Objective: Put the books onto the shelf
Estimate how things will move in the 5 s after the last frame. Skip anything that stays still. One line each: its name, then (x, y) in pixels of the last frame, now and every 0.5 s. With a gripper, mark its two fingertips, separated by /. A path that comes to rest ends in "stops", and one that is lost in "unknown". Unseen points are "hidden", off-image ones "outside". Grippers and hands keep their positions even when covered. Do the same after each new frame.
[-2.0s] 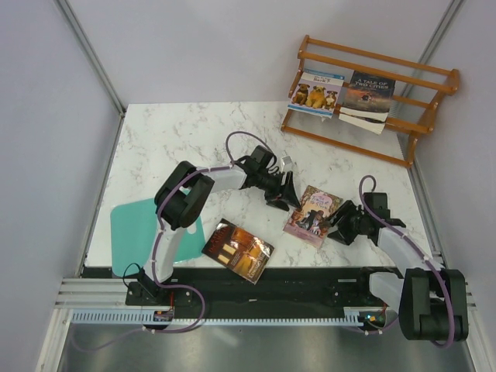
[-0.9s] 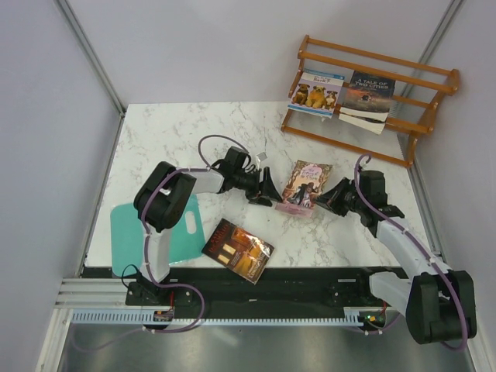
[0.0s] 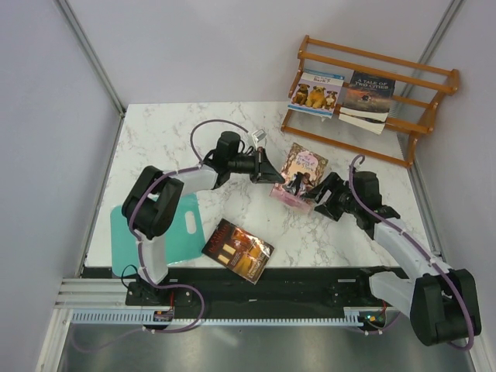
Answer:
pink illustrated book: (299, 177) (301, 156) (303, 157) (302, 152) (301, 139) (300, 115) (310, 105) (313, 96) (315, 84) stops
robot's left gripper: (284, 180)/(284, 180) (286, 162)/(286, 162) (287, 161)/(287, 161) (287, 165)/(287, 165) (270, 154)/(273, 149) (257, 171)/(262, 166) (254, 178)/(259, 174) (252, 182)/(258, 179) (252, 182)/(257, 179) (250, 185)/(256, 181) (249, 185)/(255, 182)
robot's right gripper: (302, 196)/(314, 208) (304, 189)/(313, 203) (303, 179)/(309, 192) (304, 180)/(304, 181) (302, 160)/(302, 160) (301, 136)/(301, 136) (312, 126)/(312, 126) (314, 113)/(314, 113) (319, 100)/(319, 100) stops

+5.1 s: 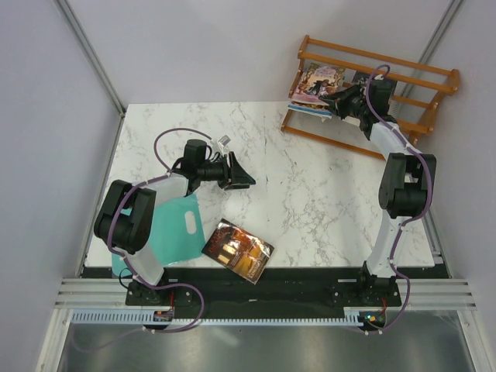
robot's right gripper: (321, 99)/(322, 100) (321, 92)/(323, 101) (322, 91)/(325, 100) (323, 91)/(325, 100) (322, 100)/(325, 110) (323, 107)/(326, 117) (326, 107)/(326, 107) (303, 111)/(303, 111) (311, 115)/(311, 115) (320, 115)/(320, 115) (322, 121)/(322, 121)

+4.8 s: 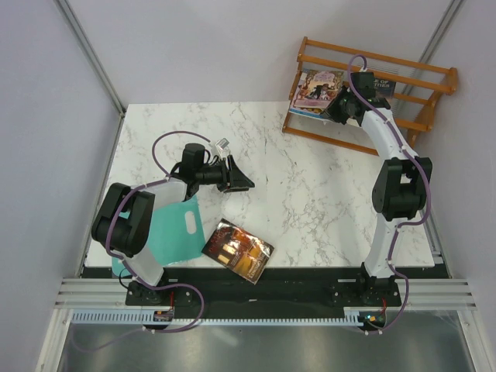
orange and brown book: (238, 250) (238, 250) (237, 252) (236, 253) (236, 254) (234, 233) (234, 203) (233, 185) (240, 172) (247, 160) (249, 155)
robot's left gripper: (248, 187)/(254, 184) (242, 193)/(251, 189) (212, 228)/(226, 222) (205, 270)/(222, 263) (212, 267)/(229, 259) (212, 243)/(229, 237) (213, 210)/(234, 200) (231, 183)/(232, 182) (239, 168)/(240, 167) (246, 157)/(247, 156) (248, 153)/(249, 152)
robot's right gripper: (323, 115)/(323, 115) (315, 131)/(320, 134) (271, 219)/(292, 218) (247, 242)/(266, 240) (241, 247)/(252, 247) (240, 243)/(240, 243) (245, 206)/(245, 206) (242, 195)/(243, 196) (245, 192)/(254, 196) (257, 193)/(263, 200) (258, 188)/(263, 194)

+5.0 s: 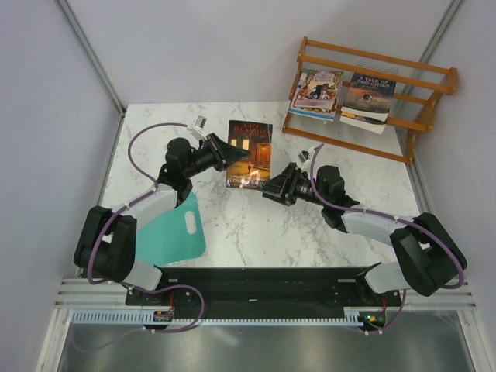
orange and brown book: (249, 155) (248, 156) (262, 150) (295, 136) (317, 120) (318, 108) (317, 102) (316, 96) (314, 92) (315, 86) (315, 86)
robot's left gripper: (248, 153)/(249, 152) (248, 155)/(248, 154) (242, 165)/(249, 158) (216, 166)/(231, 159) (215, 174)/(230, 167) (214, 177)/(230, 170) stops
robot's right gripper: (258, 188)/(263, 194) (256, 183)/(258, 186) (260, 182)/(260, 183) (295, 154)/(296, 155) (319, 143)/(320, 144) (320, 124)/(320, 126) (322, 112)/(323, 114) (317, 114)/(318, 116) (313, 106)/(314, 109) (314, 98)/(314, 100) (314, 100)/(315, 102)

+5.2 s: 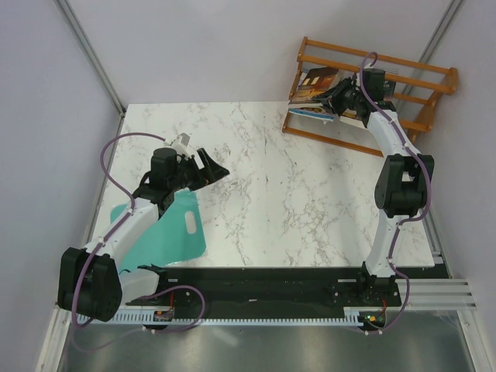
robot's right gripper: (315, 99)/(316, 102) (315, 97)/(318, 104) (321, 98)/(323, 102) (324, 99)/(325, 101) (323, 102)/(328, 111) (332, 97)/(339, 107) (335, 93)/(343, 103) (324, 97)/(333, 105) (328, 96)/(338, 103) (331, 93)/(341, 101) (322, 91)/(332, 98)

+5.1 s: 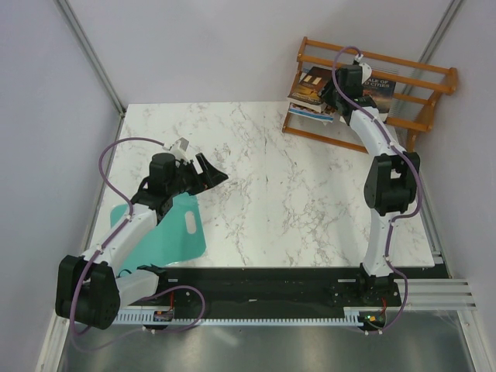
orange and brown book: (313, 88) (313, 88) (315, 88) (316, 88) (318, 88) (318, 87) (317, 87) (317, 87) (319, 88) (322, 89) (323, 89)
robot's right gripper: (320, 92)/(331, 99) (320, 93)/(331, 101) (325, 85)/(327, 85) (300, 102)/(300, 102) (310, 105)/(310, 105) (307, 100)/(307, 100) (296, 86)/(296, 86) (291, 95)/(291, 95) (292, 97)/(292, 97) (298, 101)/(298, 101) (301, 100)/(301, 100)

